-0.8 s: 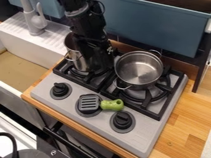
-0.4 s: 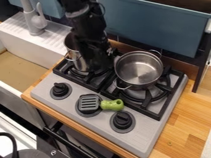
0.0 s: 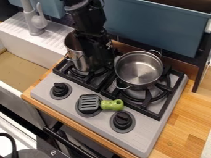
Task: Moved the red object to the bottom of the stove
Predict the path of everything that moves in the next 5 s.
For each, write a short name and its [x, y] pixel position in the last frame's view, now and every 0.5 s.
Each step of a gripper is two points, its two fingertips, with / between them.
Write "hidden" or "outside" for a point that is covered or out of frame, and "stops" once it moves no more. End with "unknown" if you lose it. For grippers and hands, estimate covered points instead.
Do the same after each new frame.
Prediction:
red striped plush tiger: hidden [89, 55] [89, 55] [90, 56] [91, 57] [92, 57] [93, 56] [91, 50] [87, 40] [84, 28] [93, 43]
robot gripper: [92, 64]/[107, 68] [84, 40]/[100, 45] [78, 34]/[94, 39] [78, 50]/[94, 54] [81, 58]/[96, 61] [86, 59]/[96, 61] [91, 56]/[96, 58] [88, 47]/[93, 49] [84, 35]/[89, 37] [81, 20]/[86, 22] [91, 36]/[96, 37]

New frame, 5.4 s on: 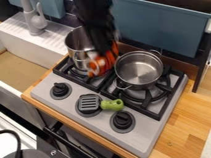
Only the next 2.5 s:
red striped plush tiger: [103, 61] [115, 88] [114, 93] [111, 98] [108, 97] [105, 96]
spatula with green handle: [100, 103] [100, 106] [101, 110] [101, 114] [101, 114] [103, 115]
robot gripper: [101, 54]/[107, 55] [114, 83]/[120, 84] [113, 90]/[118, 91] [111, 95]/[117, 97] [106, 93]/[114, 94] [101, 80]/[117, 88]

